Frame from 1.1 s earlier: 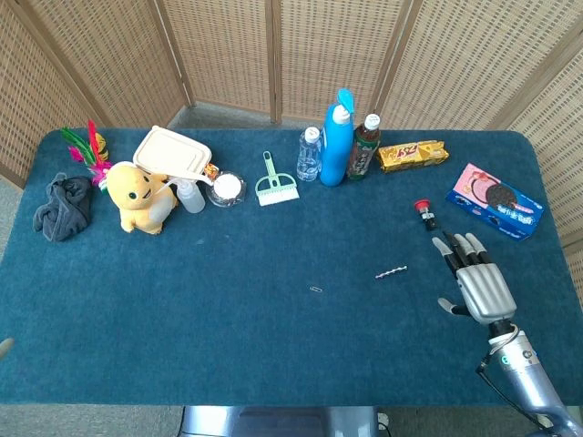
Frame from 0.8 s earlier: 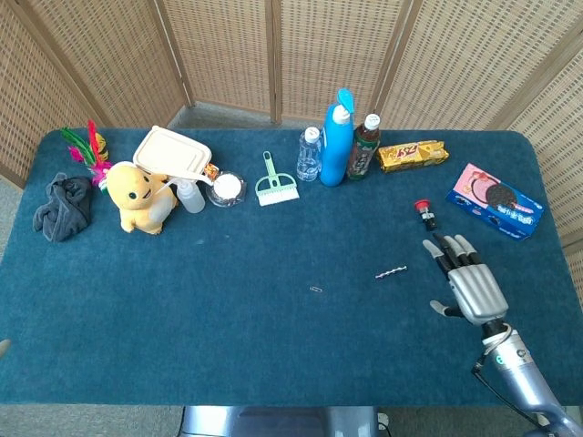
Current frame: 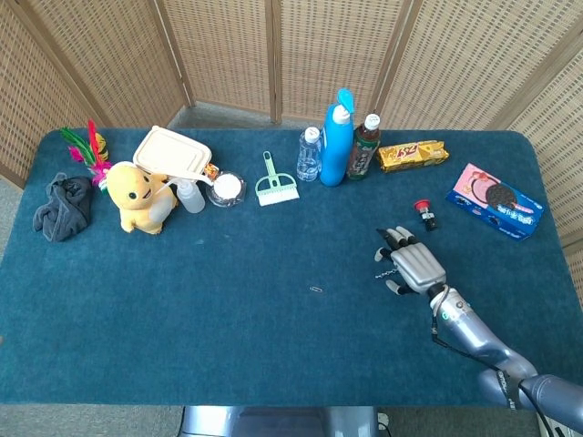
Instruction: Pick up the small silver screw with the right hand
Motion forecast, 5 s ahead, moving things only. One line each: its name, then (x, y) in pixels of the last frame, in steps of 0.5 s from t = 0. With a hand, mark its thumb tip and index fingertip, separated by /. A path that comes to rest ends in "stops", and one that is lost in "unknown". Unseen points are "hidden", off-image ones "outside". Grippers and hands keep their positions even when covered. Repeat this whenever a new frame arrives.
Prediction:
small silver screw-like rod: (391, 272) (391, 272) (391, 272) (391, 272) (391, 272) (391, 272) (391, 272) (390, 273) (383, 274) (368, 277) (330, 284)
right robot hand: (388, 282)/(377, 259) (389, 279)/(379, 260) (391, 280)/(383, 265) (388, 279)/(381, 266) (388, 279)/(383, 268) (389, 279)/(385, 270) (388, 277)/(386, 271) (387, 277)/(386, 272) (380, 279)/(378, 273) (364, 281)/(362, 275) (330, 288)/(326, 281)

